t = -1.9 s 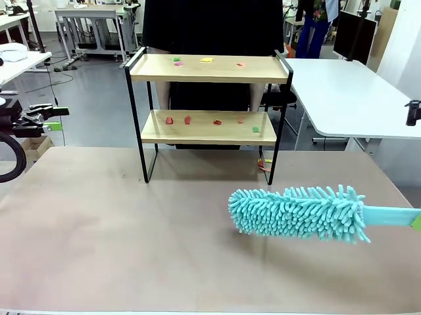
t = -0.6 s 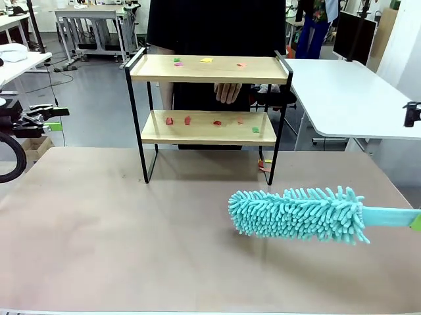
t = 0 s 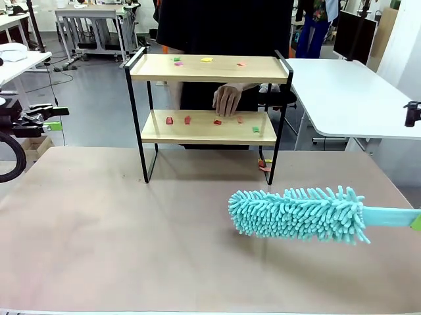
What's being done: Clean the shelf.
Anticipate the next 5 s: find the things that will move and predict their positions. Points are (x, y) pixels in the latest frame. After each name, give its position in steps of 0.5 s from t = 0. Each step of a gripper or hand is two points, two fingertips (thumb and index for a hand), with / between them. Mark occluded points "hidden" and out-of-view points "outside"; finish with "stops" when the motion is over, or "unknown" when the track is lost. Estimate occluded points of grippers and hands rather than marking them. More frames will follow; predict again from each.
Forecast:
turquoise microfiber duster: (317, 215) (317, 215) (310, 213) (272, 198) (208, 170) (182, 158) (179, 153) (173, 144) (164, 133) (156, 122) (157, 118)
hand on the left: (184, 136)/(182, 143) (185, 136)/(182, 144) (180, 137)/(179, 144) (173, 139)/(172, 145) (171, 139)/(169, 145) outside outside outside outside outside outside
hand on the right: (214, 107)/(218, 115) (214, 108)/(218, 116) (215, 108)/(218, 116) (217, 108)/(220, 116) (226, 109)/(230, 117) outside outside outside outside outside outside
robot's right gripper: (418, 227)/(417, 230) (418, 227)/(417, 230) (417, 227)/(417, 230) (352, 218)/(352, 221) (255, 196)/(251, 197) (231, 200)/(226, 201) (227, 196)/(222, 196) (218, 190)/(213, 190) (193, 175)/(188, 174) (170, 156)/(164, 155) (166, 150)/(160, 149)

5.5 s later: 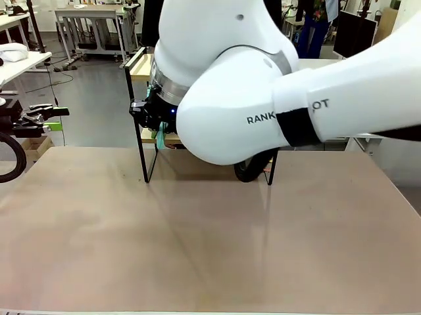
turquoise microfiber duster: (160, 116) (156, 114) (155, 115) (154, 115) (154, 116) (174, 115) (199, 113) (229, 114) (256, 115) (263, 115) (264, 114)
green paper scrap: hidden (256, 129) (256, 129) (256, 129) (256, 129) (256, 129) (256, 129) (256, 129) hidden (284, 169) (284, 169)
robot's right gripper: (161, 136)/(156, 134) (152, 136)/(146, 135) (147, 139)/(142, 137) (147, 140)/(142, 138) (148, 140)/(143, 139) (162, 143)/(157, 141) (196, 137)/(191, 136) (233, 138)/(228, 136) (270, 141)/(265, 140) (275, 136)/(270, 136) (273, 137)/(268, 137)

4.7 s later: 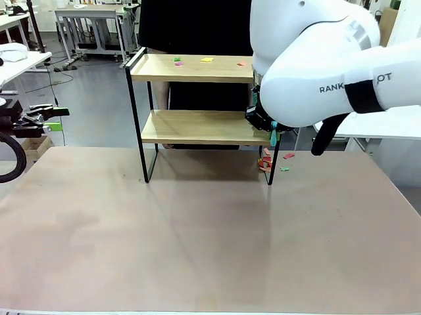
turquoise microfiber duster: (266, 115) (259, 114) (249, 114) (222, 123) (218, 150) (249, 184) (295, 206) (303, 212) (309, 217) stops
robot's right gripper: (276, 138)/(271, 138) (272, 134)/(267, 134) (269, 138)/(264, 138) (263, 147)/(259, 148) (278, 168)/(276, 170) (320, 196)/(319, 199) (383, 215)/(382, 219) (411, 223)/(411, 227) stops

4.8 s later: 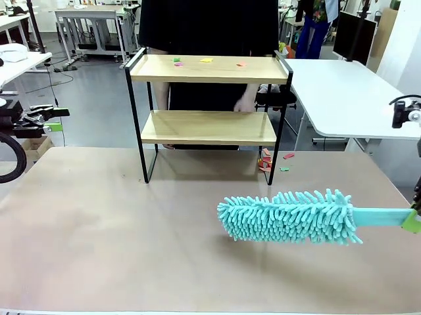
turquoise microfiber duster: (309, 217) (309, 217) (309, 217) (309, 217) (309, 217) (292, 210) (257, 174) (193, 77) (152, 12) (149, 5) (144, 8)
hand on the left: (173, 141)/(174, 148) (175, 141)/(176, 148) (179, 140)/(178, 147) (183, 140)/(182, 147) (180, 140)/(179, 147) (176, 141)/(175, 147) stops
hand on the right: (235, 111)/(239, 121) (224, 36)/(226, 44) (223, 47)/(224, 54) (223, 51)/(224, 58) (223, 51)/(224, 58) (222, 51)/(224, 58) (225, 35)/(227, 45) outside outside outside outside
robot's right gripper: (408, 225)/(408, 229) (408, 225)/(408, 229) (408, 225)/(408, 229) (408, 225)/(408, 229) (408, 225)/(408, 229) (401, 225)/(401, 229) (367, 211)/(367, 216) (269, 121)/(262, 121) (180, 25)/(171, 21) (173, 19)/(165, 15) (164, 14)/(155, 10)

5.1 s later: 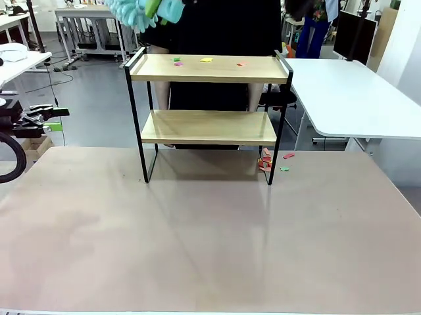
turquoise microfiber duster: (143, 9) (136, 22) (141, 37) (138, 47) (144, 57) (144, 58) (164, 56) (208, 56) (252, 55) (281, 51) (291, 45)
green paper scrap: (176, 59) (176, 59) (176, 59) hidden (176, 59) (176, 59) hidden hidden hidden hidden (287, 127)
pink paper scrap: (178, 64) (178, 64) (178, 64) (178, 64) hidden hidden (178, 64) hidden hidden hidden (281, 68)
yellow paper scrap: (207, 60) (207, 60) (207, 60) (207, 60) (207, 60) (207, 60) hidden (225, 60) (271, 73) (302, 126) (293, 152)
orange paper scrap: (241, 64) (241, 64) (241, 64) (241, 64) (241, 64) (241, 64) (241, 64) (241, 64) (268, 75) (284, 124) (258, 173)
robot's right gripper: (161, 18)/(153, 14) (146, 36)/(139, 33) (140, 51)/(134, 49) (133, 60)/(127, 59) (141, 74)/(135, 73) (141, 75)/(135, 74) (163, 73)/(157, 72) (212, 73)/(206, 72) (257, 76)/(251, 75) (297, 71)/(291, 70) (311, 58)/(305, 56)

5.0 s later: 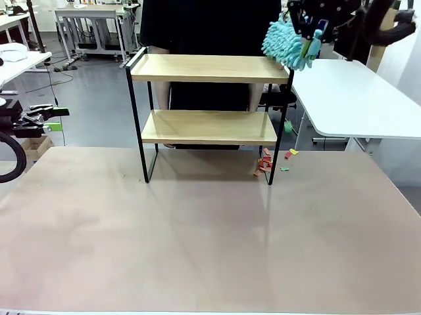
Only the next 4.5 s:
turquoise microfiber duster: (291, 45) (301, 42) (305, 29) (298, 15) (283, 59) (278, 155) (301, 213) (300, 212) (293, 201) (286, 191)
green paper scrap: (287, 127) (280, 157) (275, 175) (275, 175) (275, 175) hidden (275, 175) (275, 175) hidden hidden
robot's left gripper: (62, 128)/(69, 112) (62, 128)/(69, 112) (62, 128)/(69, 112) (62, 127)/(69, 112) (62, 127)/(69, 112) (62, 127)/(69, 112) (62, 127)/(69, 112) (62, 128)/(69, 112) (62, 128)/(69, 112) (55, 116)/(65, 101)
robot's right gripper: (311, 58)/(305, 56) (316, 57)/(310, 55) (315, 27)/(308, 25) (337, 27)/(333, 23) (366, 78)/(365, 77) (377, 154)/(376, 157) (396, 203)/(397, 206) (395, 204)/(396, 207) (395, 204)/(396, 207) (378, 191)/(379, 194)

